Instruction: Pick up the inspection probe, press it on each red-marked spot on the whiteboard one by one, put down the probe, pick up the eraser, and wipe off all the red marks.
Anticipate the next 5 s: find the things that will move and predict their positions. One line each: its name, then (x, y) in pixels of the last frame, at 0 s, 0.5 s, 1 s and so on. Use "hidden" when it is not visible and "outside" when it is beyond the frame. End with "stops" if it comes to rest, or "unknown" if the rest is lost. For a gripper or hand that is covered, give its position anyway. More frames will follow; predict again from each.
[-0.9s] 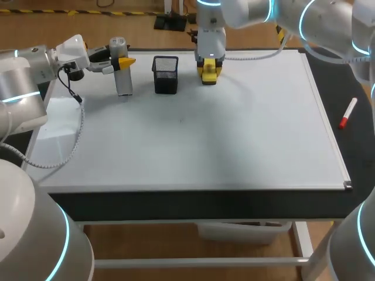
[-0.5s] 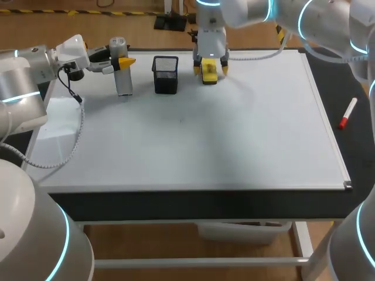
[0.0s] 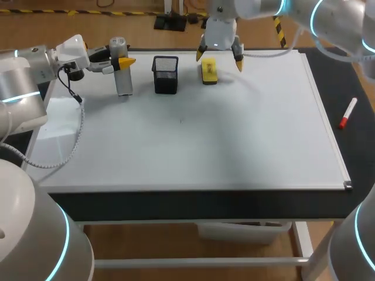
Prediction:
grey inspection probe: (121, 67) (121, 67) (121, 67) (121, 67) (121, 67) (121, 66) (122, 52) (128, 35) (144, 26) (155, 31) (158, 34)
robot's left gripper: (127, 52) (127, 52) (127, 52) (127, 52) (127, 52) (127, 52) (129, 40) (135, 20) (151, 11) (162, 16) (168, 21)
robot's right gripper: (220, 66) (231, 57) (248, 48) (266, 45) (273, 46) stops

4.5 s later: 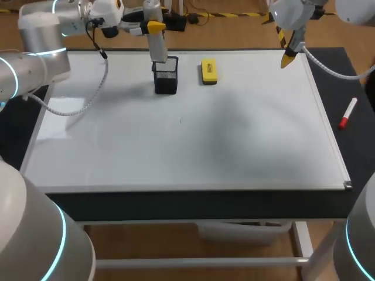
grey inspection probe: (155, 31) (158, 34) (160, 38) (162, 42) (163, 48) (163, 54) (164, 59) (165, 61) stops
robot's left gripper: (162, 16) (168, 21) (168, 23) (168, 28) (169, 35) (170, 42) (170, 45) (171, 46) (164, 41) (146, 43) (131, 60)

